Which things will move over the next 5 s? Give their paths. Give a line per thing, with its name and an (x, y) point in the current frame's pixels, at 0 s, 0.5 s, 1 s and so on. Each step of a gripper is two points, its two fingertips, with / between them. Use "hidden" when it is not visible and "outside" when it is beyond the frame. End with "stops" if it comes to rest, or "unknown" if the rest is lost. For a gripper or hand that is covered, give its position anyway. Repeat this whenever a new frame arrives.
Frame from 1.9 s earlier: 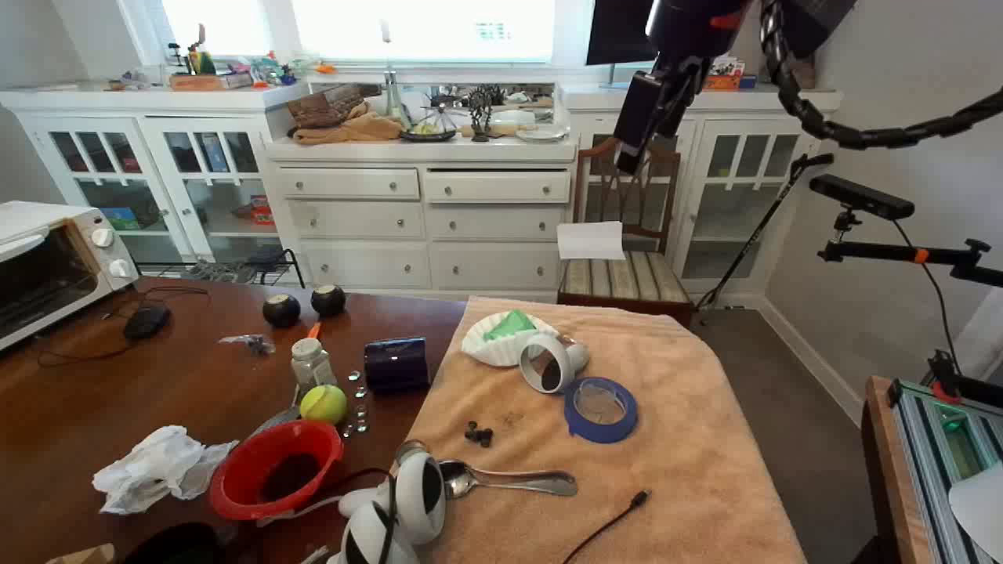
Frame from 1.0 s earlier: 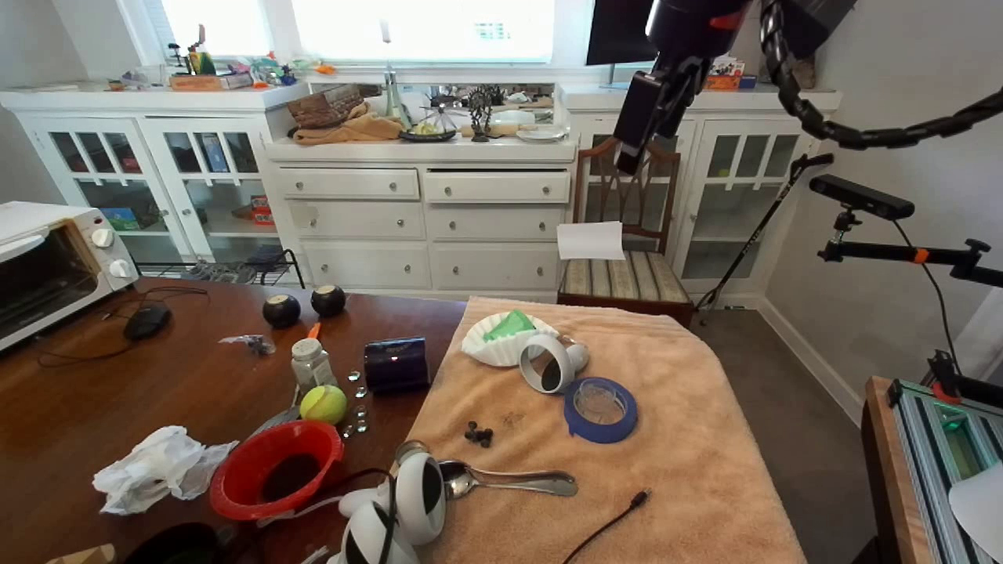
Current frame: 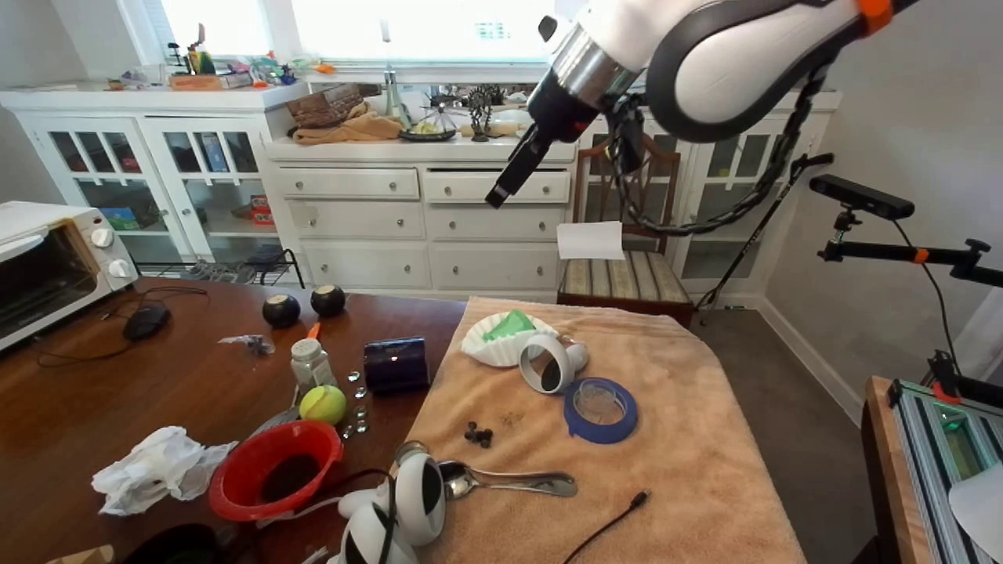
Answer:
gripper: (508, 175)/(492, 204) (466, 217)/(454, 245) (463, 212)/(450, 239) (435, 243)/(431, 272) (394, 301)/(396, 330) (388, 323)/(387, 353) (395, 333)/(392, 367) (394, 347)/(391, 381) (386, 341)/(382, 376) (379, 344)/(379, 379) (374, 329)/(373, 363)

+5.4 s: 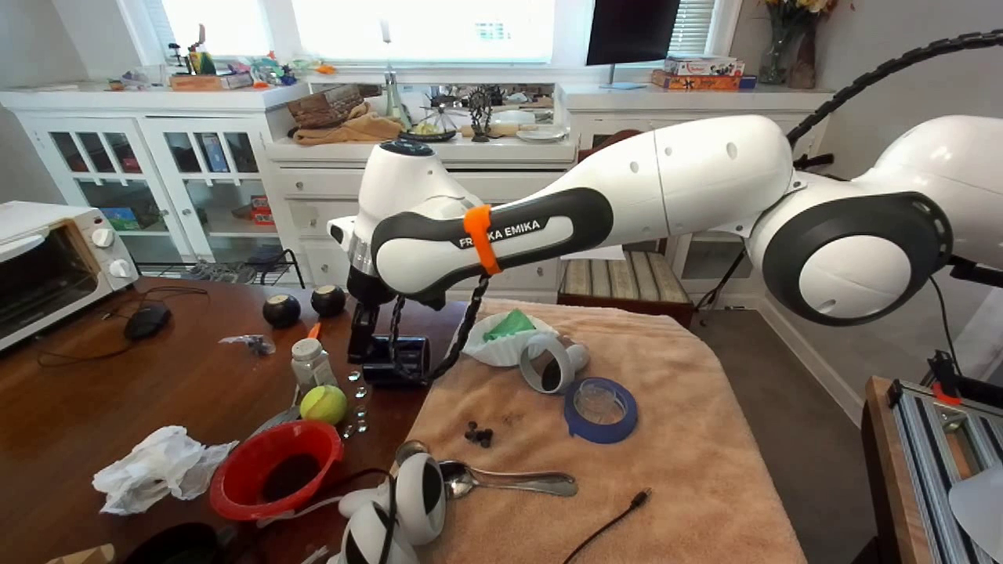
dark blue cup: (396, 362) (398, 363) (408, 363) (423, 363) (433, 361) (435, 357) (427, 351) (394, 342) (365, 332) stops
gripper: (365, 324)/(358, 360) (367, 323)/(353, 364) (387, 315)/(370, 358) (405, 318)/(395, 362) (407, 330)/(406, 365) (408, 334)/(408, 344) (400, 322)/(400, 326) (368, 311)/(368, 315) (349, 292)/(348, 295) (360, 293)/(358, 295) (377, 284)/(374, 286)

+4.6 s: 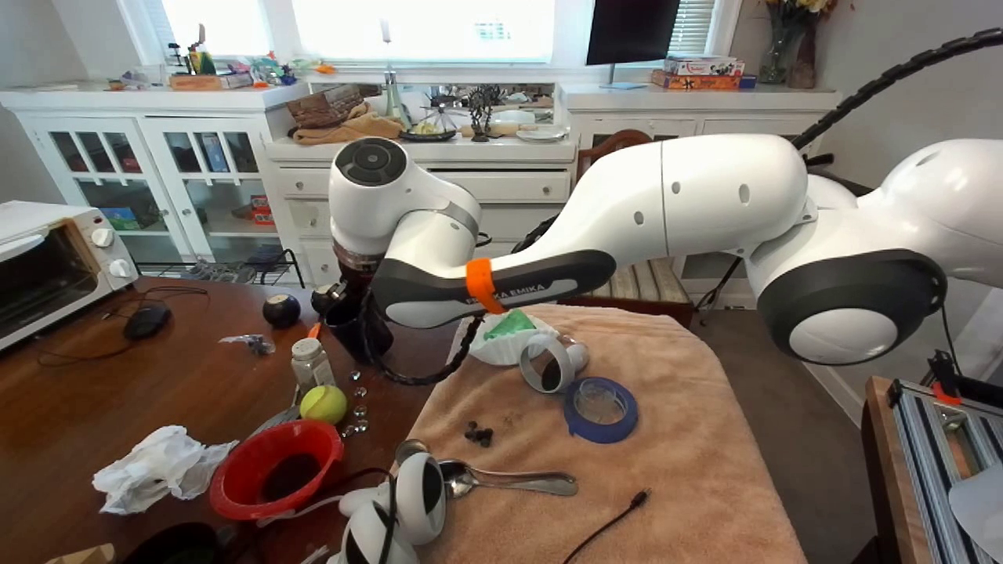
gripper: (365, 292)/(362, 294) (378, 284)/(376, 286) (379, 288)/(376, 289) (383, 285)/(364, 293) (372, 271)/(328, 295) (327, 279)/(280, 309) (342, 318)/(308, 353) (381, 320)/(355, 356) (386, 331)/(365, 368) (400, 354)/(386, 394) (382, 350)/(369, 392)

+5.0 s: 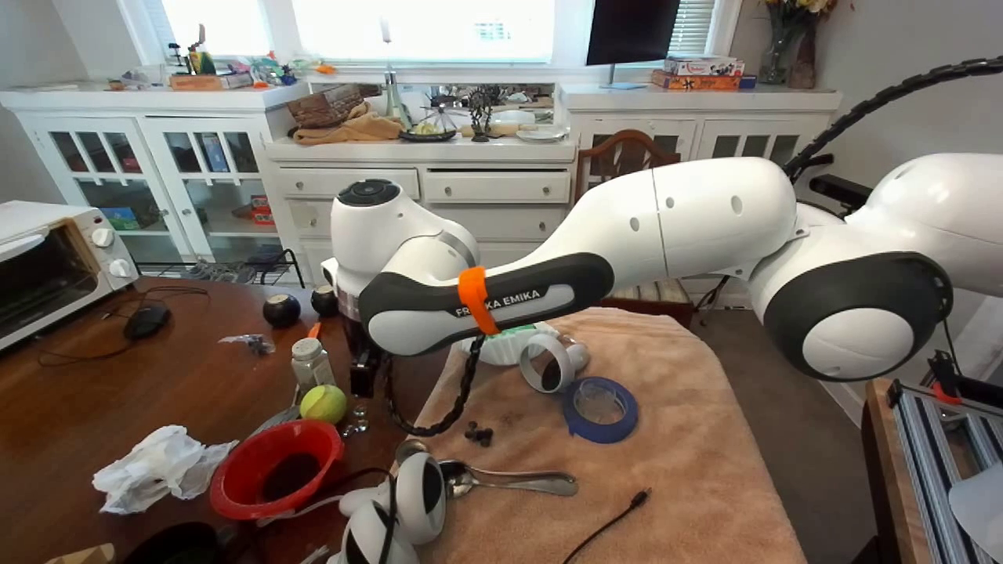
gripper: (382, 350)/(369, 392) (378, 354)/(361, 395) (378, 359)/(358, 399) (378, 357)/(357, 398) (376, 362)/(356, 400) (363, 379)/(351, 397) (359, 382)/(350, 395) (359, 385)/(344, 404) (371, 385)/(348, 414) (367, 389)/(360, 397) (364, 388)/(358, 396)

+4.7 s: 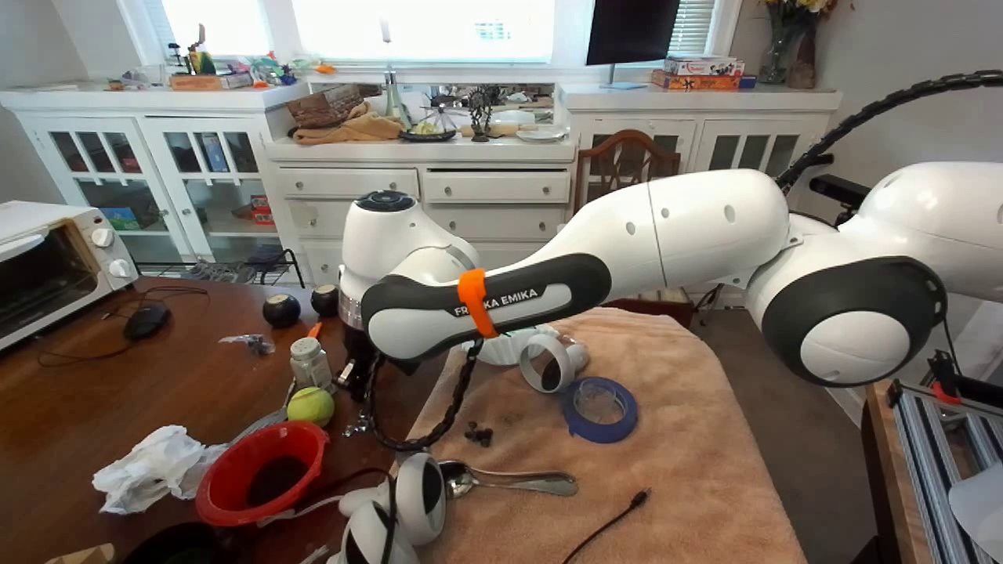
tennis ball: (310, 409) (310, 409) (310, 409) (310, 409) (310, 409) (310, 409) (306, 410) (301, 410) (295, 410) (286, 412) (282, 414)
gripper: (367, 389)/(360, 397) (357, 374)/(351, 382) (376, 315)/(371, 324) (392, 311)/(386, 319) (374, 324)/(362, 343) (361, 355)/(346, 378) (355, 378)/(340, 404) (356, 384)/(340, 411) (346, 379)/(329, 408) (329, 394)/(325, 400) (337, 385)/(321, 409)

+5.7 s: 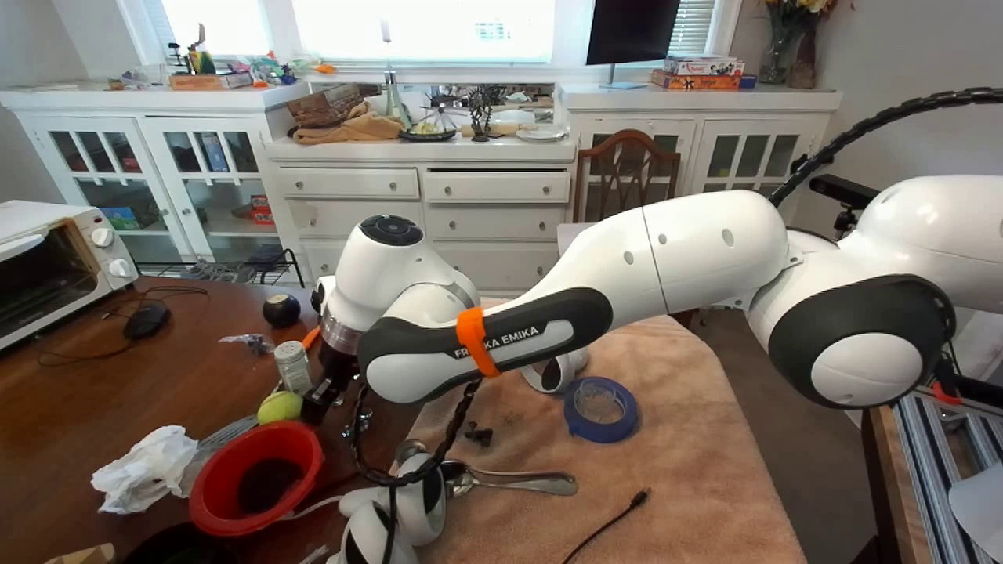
small shiny bead: (337, 401) (337, 401) (337, 401) (336, 401) (334, 399) (330, 391) (319, 354) hidden hidden hidden hidden
gripper: (340, 388)/(318, 419) (342, 392)/(322, 419) (346, 392)/(327, 416) (347, 391)/(330, 413) (344, 392)/(337, 402) (343, 393)/(337, 402) (334, 355)/(328, 364) (354, 310)/(349, 319) (377, 296)/(371, 304) (381, 288)/(375, 296) (375, 288)/(365, 300)

